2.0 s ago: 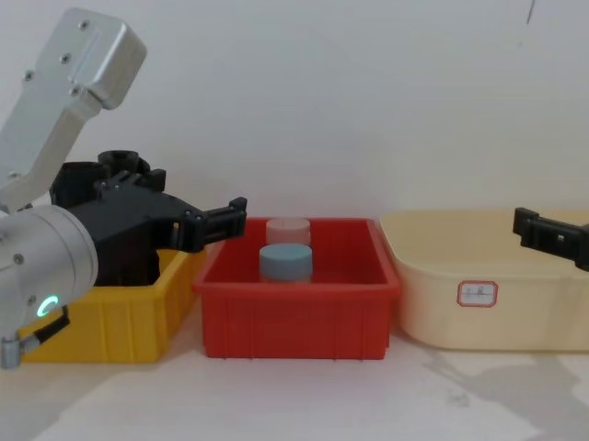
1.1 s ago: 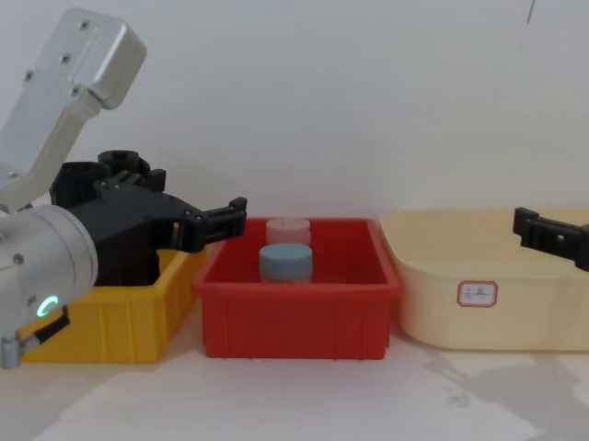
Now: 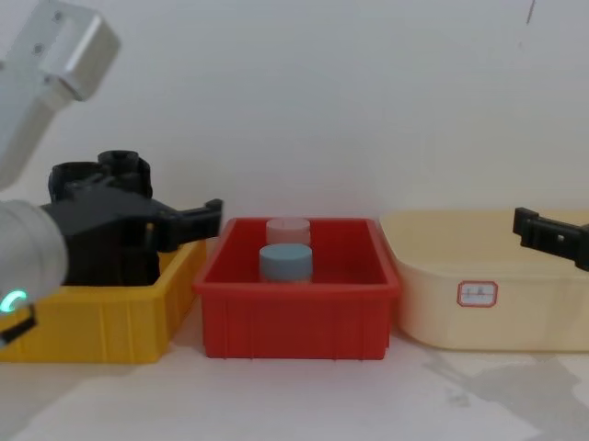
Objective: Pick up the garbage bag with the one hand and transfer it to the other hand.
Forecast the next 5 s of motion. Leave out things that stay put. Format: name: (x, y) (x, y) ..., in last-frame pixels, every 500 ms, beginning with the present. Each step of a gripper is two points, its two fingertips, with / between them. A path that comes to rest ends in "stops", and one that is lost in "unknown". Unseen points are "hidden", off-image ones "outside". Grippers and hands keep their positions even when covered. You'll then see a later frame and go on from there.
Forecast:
black garbage bag roll: (87, 253) (87, 253) (87, 253) (89, 252) (92, 251) (91, 252) (100, 252) (126, 198) (179, 67) (260, 12) (328, 33)
left gripper: (215, 217)/(132, 186) (127, 206)/(35, 183) (90, 196)/(5, 177) (92, 188)/(7, 174) (118, 198)/(33, 185) (141, 209)/(55, 198) (131, 216)/(87, 204) (159, 158)/(115, 152) (208, 17)/(168, 18) (287, 0)/(251, 0) (355, 4)/(322, 4)
right gripper: (521, 223)/(587, 207) (521, 223)/(587, 207) (521, 223)/(587, 207) (521, 223)/(587, 207) (521, 223)/(587, 207) (521, 223)/(587, 207) (521, 223)/(587, 207) (521, 223)/(587, 207) (521, 223)/(587, 207) (513, 214)/(587, 198) (486, 194)/(568, 177)

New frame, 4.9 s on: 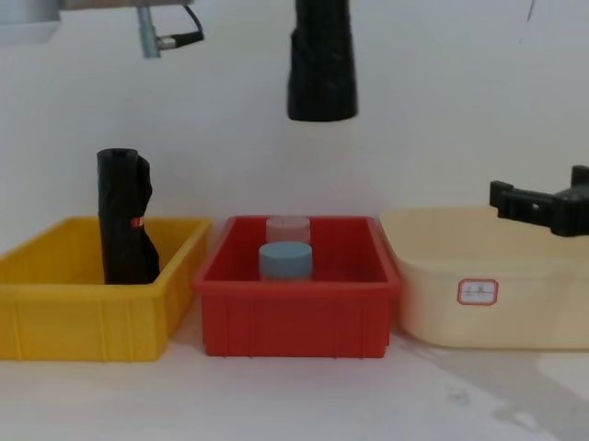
black garbage bag roll: (322, 26) (354, 63) (384, 96) (406, 105) (418, 113) (424, 115) (434, 116) (466, 145) (472, 237) (465, 246) (463, 247)
left gripper: (348, 0)/(315, 0) (382, 20)/(352, 21) (413, 39)/(386, 41) (436, 50)/(408, 51) (450, 58)/(422, 58) (454, 61)/(426, 61) (449, 57)/(431, 58) (372, 46)/(431, 49) (316, 40)/(375, 44) (296, 38)/(355, 42) (290, 38)/(349, 43)
right gripper: (496, 196)/(578, 179) (447, 188)/(526, 169) (403, 180)/(477, 161) (381, 177)/(443, 163) (376, 171)/(423, 163) (390, 168)/(414, 164) (400, 167)/(424, 163) (430, 173)/(454, 171) (440, 177)/(470, 178) (425, 163)/(478, 166) (426, 114)/(474, 119)

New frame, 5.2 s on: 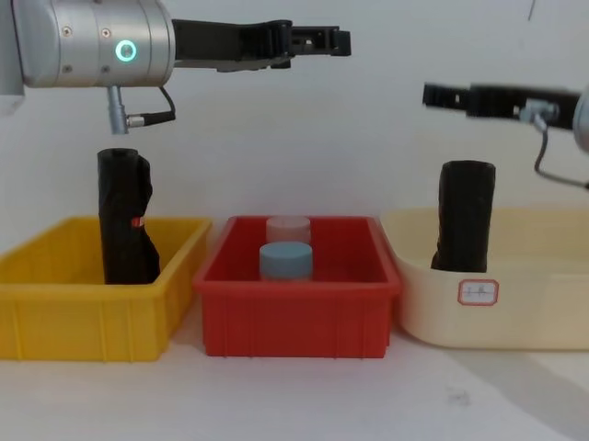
left gripper: (288, 39)/(347, 43) (262, 70)/(315, 75) (232, 109)/(279, 115) (223, 120)/(268, 127) (218, 126)/(262, 132) stops
right gripper: (427, 95)/(473, 100) (400, 51)/(458, 56) (339, 105)/(401, 104) (276, 170)/(335, 164) (246, 203)/(301, 194) (279, 215)/(327, 203) (315, 214)/(358, 203) (312, 231)/(351, 218) (300, 247)/(336, 234) (275, 264)/(309, 249) (256, 275)/(288, 258)

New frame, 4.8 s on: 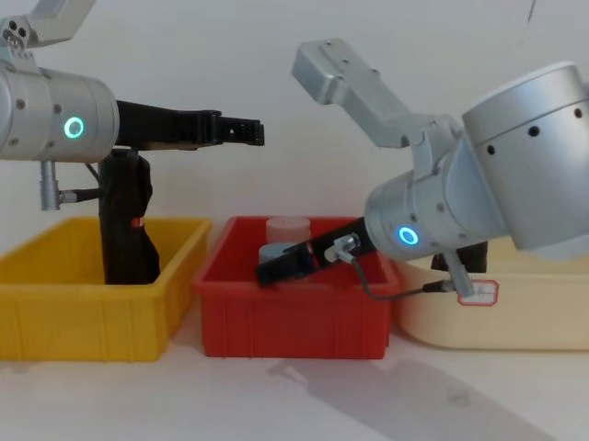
small jar with blue lid: (286, 288) (282, 287) (274, 286) (275, 270) (306, 221) (375, 151) (447, 170) (493, 261) (497, 264) stops
right gripper: (260, 275)/(293, 258) (248, 275)/(282, 258) (249, 268)/(269, 258) (251, 250)/(271, 240) (285, 195)/(306, 186) (357, 126)/(379, 119) (408, 91)/(436, 84) (415, 105)/(453, 101) (402, 121)/(452, 120) (387, 135)/(448, 137) (369, 144)/(439, 147)

